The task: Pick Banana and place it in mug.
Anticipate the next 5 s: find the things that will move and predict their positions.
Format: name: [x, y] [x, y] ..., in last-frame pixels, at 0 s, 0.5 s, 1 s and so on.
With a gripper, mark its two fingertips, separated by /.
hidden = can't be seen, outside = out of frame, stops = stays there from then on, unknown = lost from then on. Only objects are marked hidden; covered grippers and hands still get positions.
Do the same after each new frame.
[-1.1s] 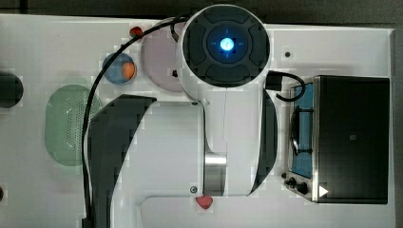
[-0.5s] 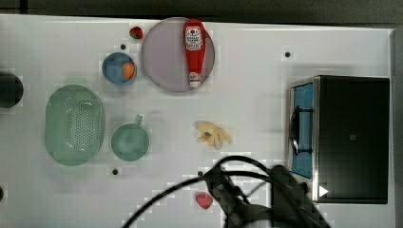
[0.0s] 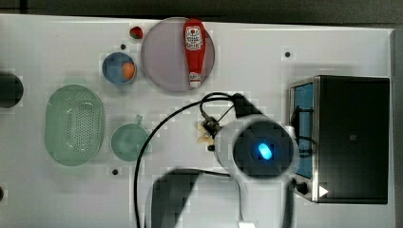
peeled yellow banana: [213, 135] hidden hidden hidden hidden hidden [211, 132] [108, 147] [112, 142] hidden hidden
gripper: [242, 158]/[215, 132] [228, 155]/[201, 143] [226, 134]/[199, 131] [222, 144]/[201, 142] [217, 136]/[206, 136] [222, 140]/[209, 139] [214, 135]/[198, 133] [128, 162]/[114, 159] [108, 161]/[95, 156] [135, 154]/[123, 147] [137, 150]/[112, 135]

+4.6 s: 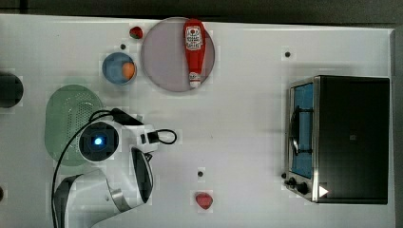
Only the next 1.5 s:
gripper: [141, 152]/[127, 142] [135, 149]/[110, 133] [163, 141]/[137, 116] [219, 144]/[191, 106]

